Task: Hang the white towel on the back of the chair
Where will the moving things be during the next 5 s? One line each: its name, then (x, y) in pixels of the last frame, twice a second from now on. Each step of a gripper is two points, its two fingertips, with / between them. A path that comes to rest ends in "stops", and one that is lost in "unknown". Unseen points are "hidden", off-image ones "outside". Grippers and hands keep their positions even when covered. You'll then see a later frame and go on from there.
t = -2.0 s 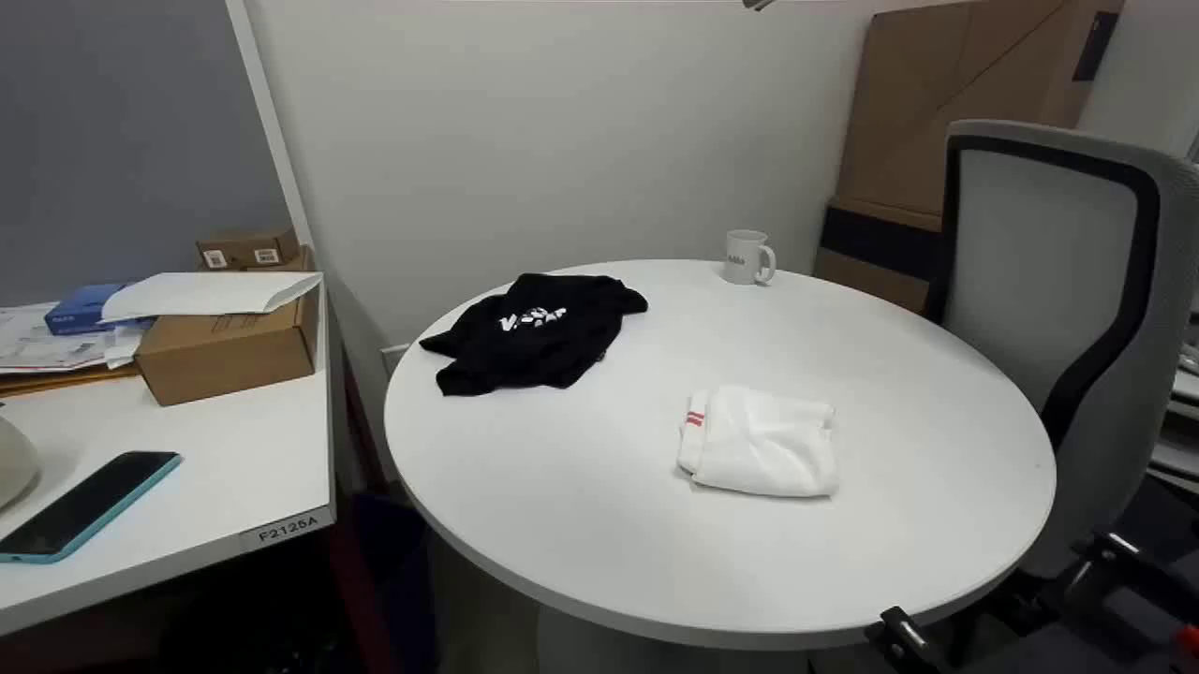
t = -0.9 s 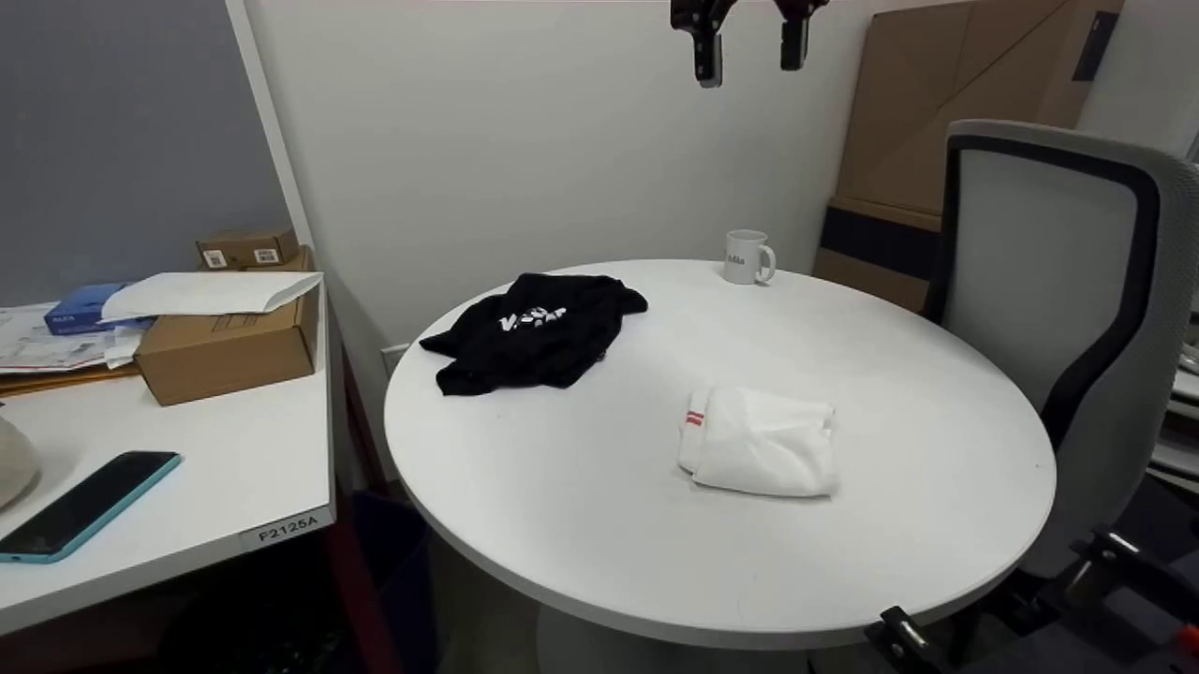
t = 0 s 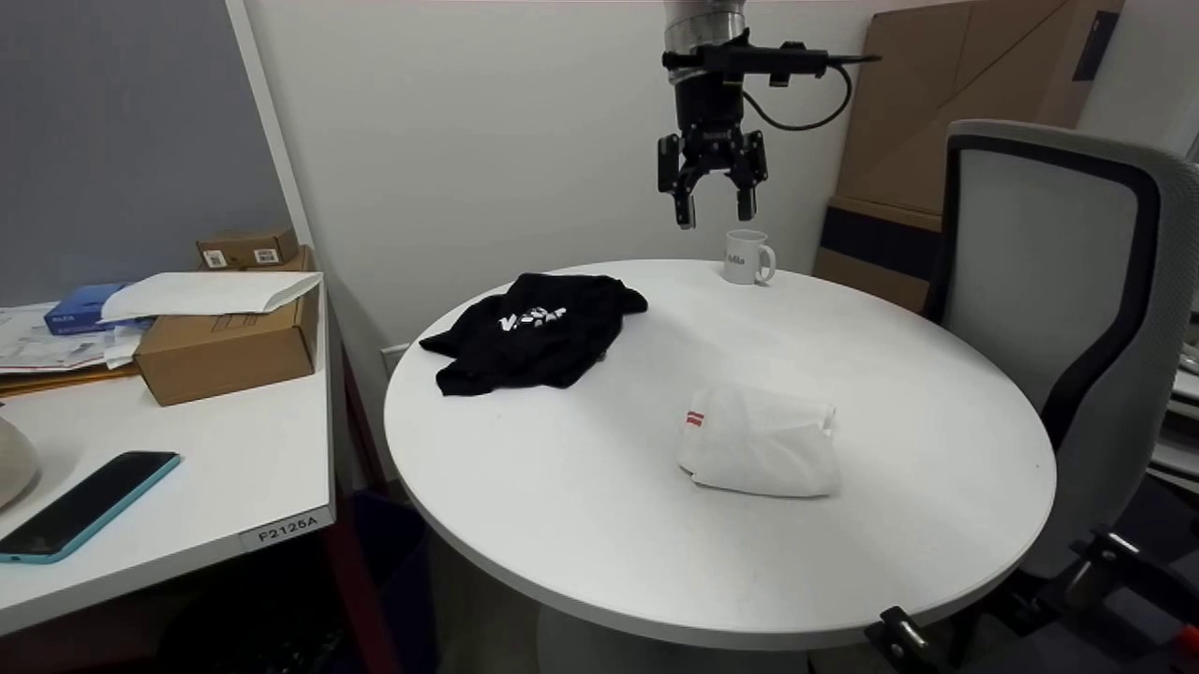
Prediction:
white towel with red stripes: (759, 442) (759, 442) (759, 442) (759, 442) (759, 442) (759, 442) (759, 442) (758, 438) (757, 434) (747, 401) (718, 312)
gripper: (747, 221)/(693, 231) (780, 247)/(735, 266) (814, 281)/(774, 298) (812, 310)/(775, 327) (806, 339)/(770, 359) (817, 363)/(783, 385) (814, 382)/(779, 406) (801, 401)/(779, 417) (786, 411)/(784, 412) (767, 374)/(766, 375) (734, 272)/(732, 273)

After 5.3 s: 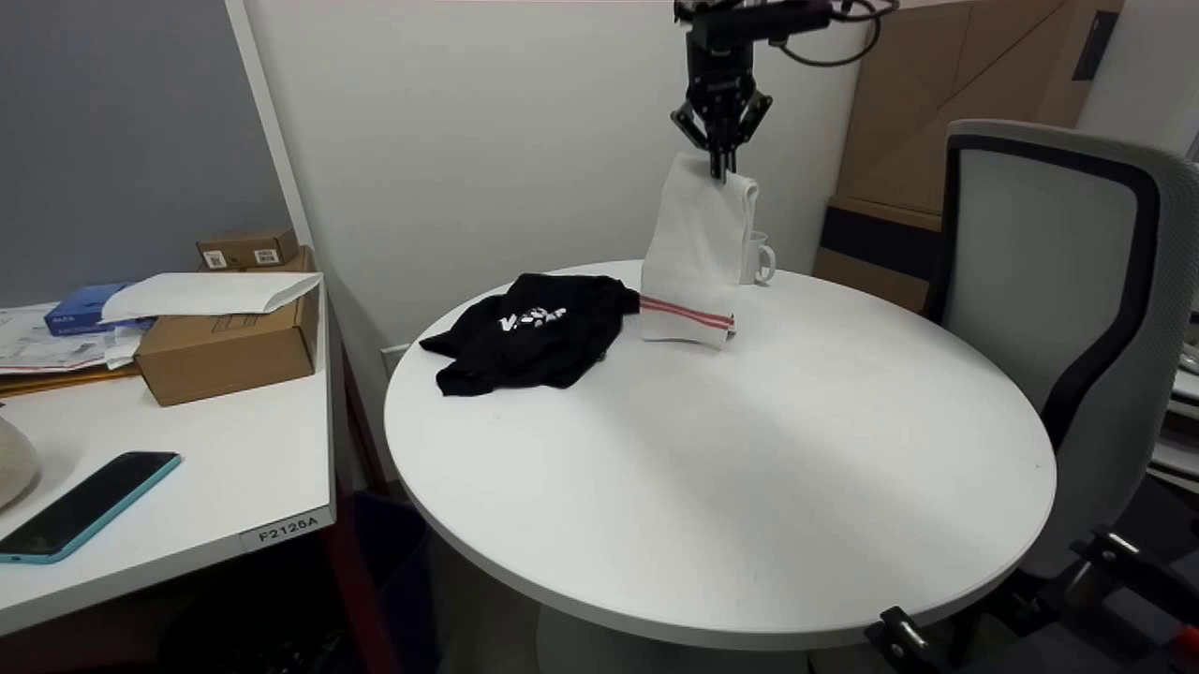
white towel with red stripes: (699, 253) (743, 178) (817, 139) (897, 118) (981, 116) (1032, 145) (1060, 155) (1083, 134) (1078, 125) (1072, 117) (1053, 135)
gripper: (727, 182)/(724, 182) (771, 69)/(768, 70) (849, 28)/(847, 28) outside outside (1124, 3)/(1121, 4) outside outside outside outside outside

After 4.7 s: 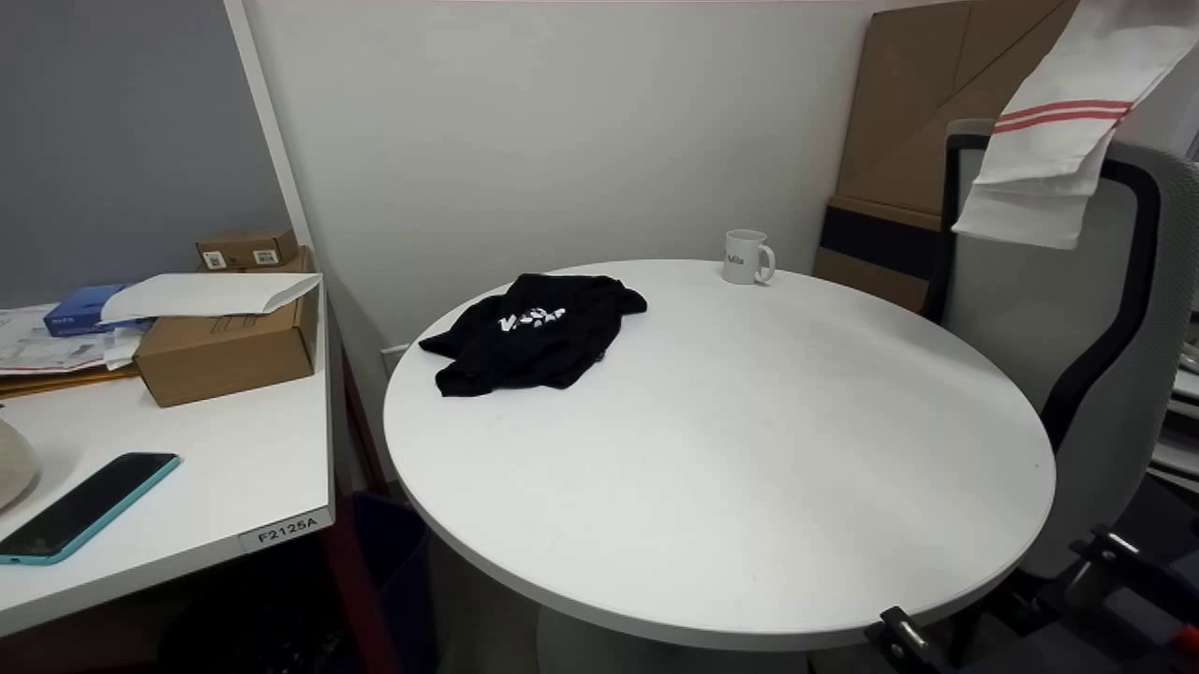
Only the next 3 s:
white towel with red stripes: (1072, 114) (1044, 146) (1015, 177) stops
gripper: outside outside outside outside (800, 66)/(729, 69) (835, 126)/(756, 134) (865, 131)/(786, 144)

